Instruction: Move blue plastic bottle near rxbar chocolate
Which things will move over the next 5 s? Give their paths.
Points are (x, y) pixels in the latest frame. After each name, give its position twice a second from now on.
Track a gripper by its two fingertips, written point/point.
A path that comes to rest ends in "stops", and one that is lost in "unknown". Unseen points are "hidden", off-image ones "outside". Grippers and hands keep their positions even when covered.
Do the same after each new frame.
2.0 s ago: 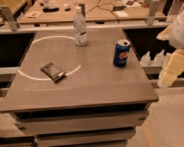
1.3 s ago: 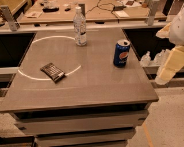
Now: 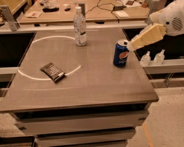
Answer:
robot gripper: (129, 47)/(150, 16) (122, 41)/(148, 15) (120, 39)/(148, 14) (108, 34)/(133, 13) (95, 30)/(114, 12) (89, 31)/(104, 14) (82, 32)/(94, 16) (76, 35)/(84, 19) (75, 35)/(83, 19) (74, 34)/(82, 18) (73, 33)/(80, 18)

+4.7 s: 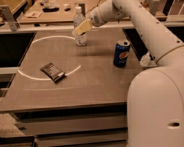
clear plastic water bottle: (80, 28) (80, 28) (80, 28) (80, 28) (83, 28) (83, 33) (82, 36) (82, 38) (80, 39) (75, 44) (70, 50)
robot gripper: (74, 34)/(82, 18) (72, 33)/(79, 18) (71, 33)/(77, 19) (73, 31)/(76, 24) (77, 30)/(80, 24) (77, 36)/(79, 29) (76, 40)/(79, 32) (76, 42)/(78, 34) (74, 44)/(76, 35) (69, 49)/(71, 40) (64, 54)/(66, 45)

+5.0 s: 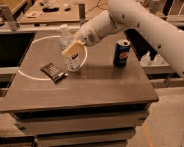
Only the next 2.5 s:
clear plastic water bottle: (70, 50) (63, 51) (59, 53) (57, 53) stops
robot gripper: (64, 54)/(66, 45) (57, 56)/(59, 47) (53, 57)/(55, 49) (51, 58)/(53, 49) (51, 59)/(53, 48) (51, 61)/(52, 46)

